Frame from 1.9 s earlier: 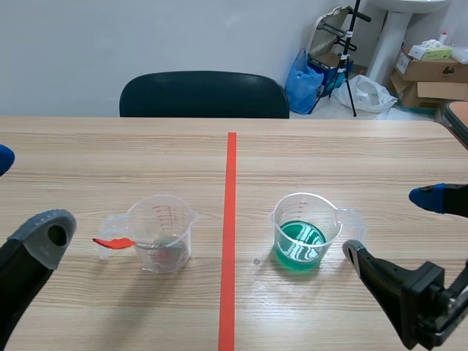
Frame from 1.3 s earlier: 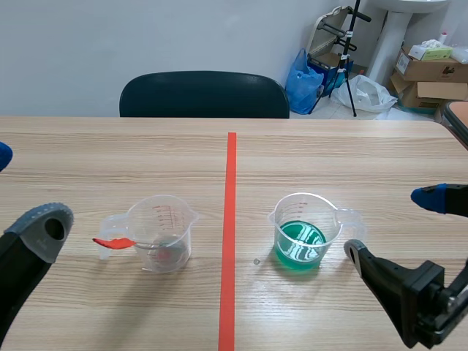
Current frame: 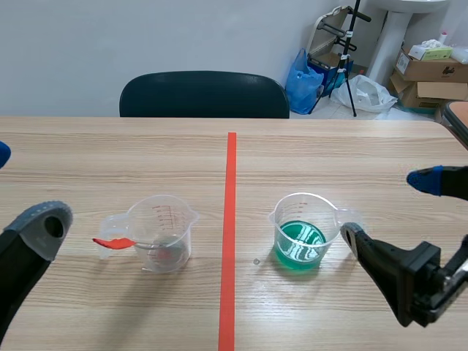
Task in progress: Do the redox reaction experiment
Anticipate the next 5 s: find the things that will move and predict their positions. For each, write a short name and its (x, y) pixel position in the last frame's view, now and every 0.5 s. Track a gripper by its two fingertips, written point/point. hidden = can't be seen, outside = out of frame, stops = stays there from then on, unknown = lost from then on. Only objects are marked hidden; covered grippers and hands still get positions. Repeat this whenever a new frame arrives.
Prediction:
metal strip with red clip: (142, 247) (142, 247) (142, 247) (142, 247) (142, 247) (142, 247) (143, 244) (147, 230) (150, 220) (146, 202) (139, 175)
robot's left gripper: outside/(36, 192) outside outside outside outside outside outside stops
robot's right gripper: (354, 219)/(416, 173) (311, 210)/(361, 146) (270, 224)/(311, 150) (207, 265)/(239, 187) (144, 258)/(175, 175) (111, 247)/(144, 167) (105, 241)/(137, 165) (116, 204)/(123, 189) (127, 197)/(128, 195) (132, 160)/(133, 158) (122, 114)/(123, 112)

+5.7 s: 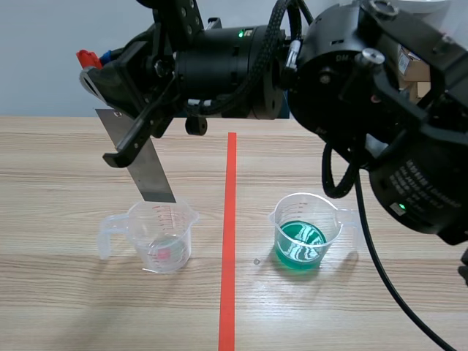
metal strip with red clip: (130, 137) (125, 134) (124, 133) (125, 135) (125, 135) (125, 135) (125, 135) (125, 135) (125, 134) (142, 131) (215, 127)
robot's right gripper: (91, 70)/(93, 69) (91, 58)/(92, 57) (91, 58)/(92, 57) (91, 61)/(93, 60) (91, 61)/(93, 60) (91, 61)/(93, 60) (91, 61)/(93, 60) (91, 61)/(93, 60) (91, 61)/(93, 60) (123, 50)/(124, 49) (201, 40)/(203, 39)

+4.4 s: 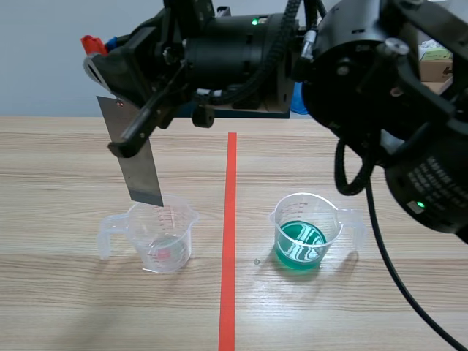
metal strip with red clip: (127, 132) (200, 128) (267, 124) (311, 125) (327, 131) (326, 140) stops
robot's right gripper: (101, 59)/(103, 57) (188, 46)/(189, 45) (267, 49)/(268, 48) (333, 47)/(334, 46) (336, 51)/(337, 50) (333, 69)/(334, 68) stops

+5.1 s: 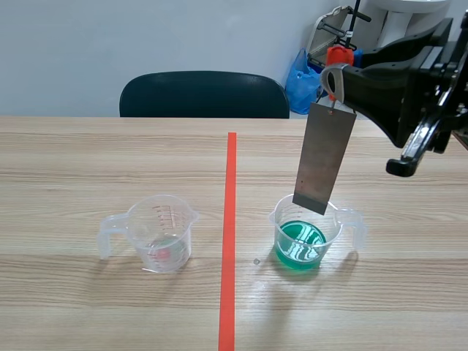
robot's left gripper: outside outside outside outside outside outside outside (63, 204)/(63, 204) (199, 176)/(199, 176) (257, 174)/(257, 174) (275, 170)/(275, 170)

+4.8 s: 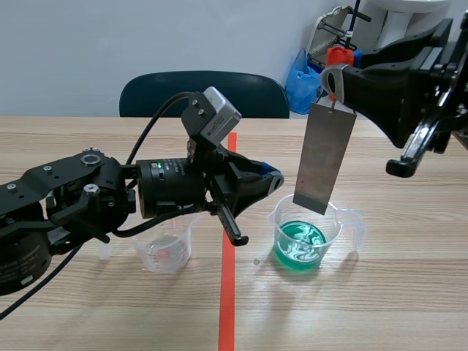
robot's left gripper: (274, 170)/(274, 170) (271, 168)/(271, 168) (125, 184)/(125, 184) outside outside outside stops

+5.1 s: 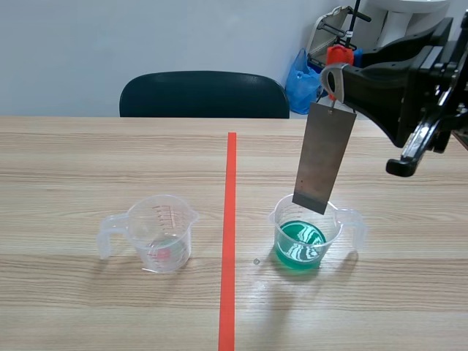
metal strip with red clip: (326, 141) (326, 141) (326, 141) (326, 141) (326, 143) (326, 154) (324, 173) (312, 201) (306, 203) stops
robot's right gripper: (333, 70)/(334, 68) (333, 70)/(334, 68) (333, 70)/(334, 68) (333, 70)/(334, 68) (333, 72)/(335, 70) (341, 98)/(342, 97) (327, 121)/(328, 120) (309, 171)/(310, 169) (309, 161)/(310, 160) (312, 168)/(313, 167) (312, 168)/(313, 167)

